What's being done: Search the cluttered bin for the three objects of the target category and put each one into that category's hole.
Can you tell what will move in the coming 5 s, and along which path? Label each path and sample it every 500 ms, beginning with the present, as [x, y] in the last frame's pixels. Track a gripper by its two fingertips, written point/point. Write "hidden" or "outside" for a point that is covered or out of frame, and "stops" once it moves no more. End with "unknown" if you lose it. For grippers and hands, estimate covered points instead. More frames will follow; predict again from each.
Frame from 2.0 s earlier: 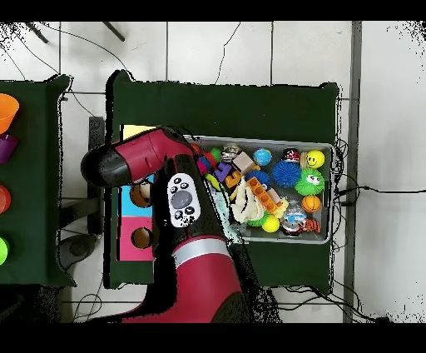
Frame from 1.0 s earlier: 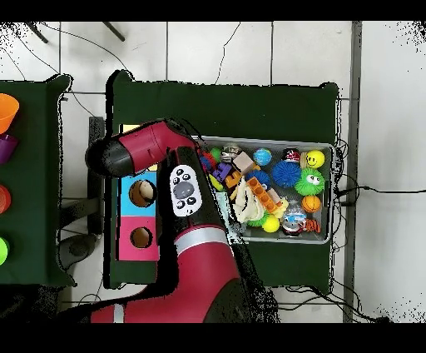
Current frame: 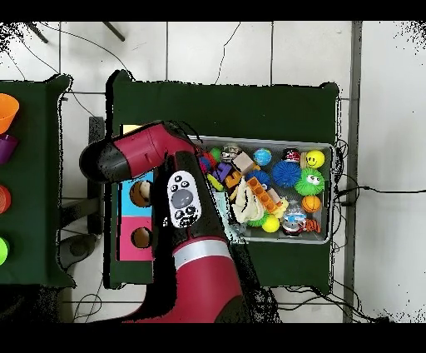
gripper: [145, 140]/[145, 140] [142, 135]/[142, 135] [138, 129]/[138, 129] [137, 128]/[137, 128] [142, 134]/[142, 134] [146, 137]/[146, 137] [145, 137]/[145, 137] [145, 139]/[145, 139] [140, 145]/[140, 145] stops

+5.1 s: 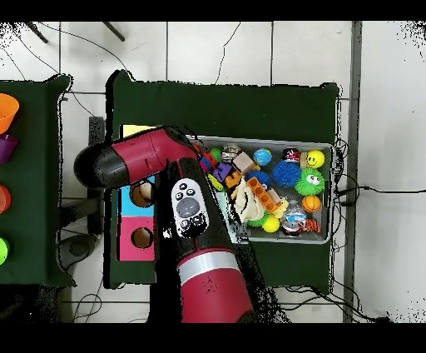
gripper: [142, 145]/[142, 145] [145, 141]/[145, 141] [143, 140]/[143, 140] [139, 143]/[139, 143] [139, 144]/[139, 144] [141, 146]/[141, 146] [144, 147]/[144, 147] [150, 151]/[150, 151] stops

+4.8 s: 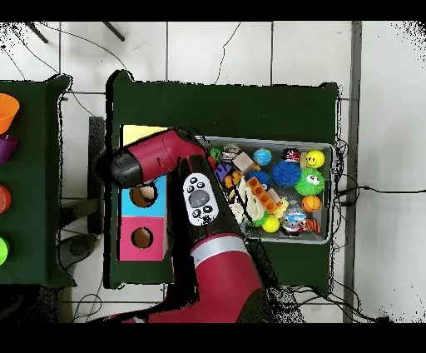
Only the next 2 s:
gripper: [152, 152]/[152, 152] [151, 151]/[151, 151] [146, 145]/[146, 145] [143, 140]/[143, 140] [142, 137]/[142, 137]

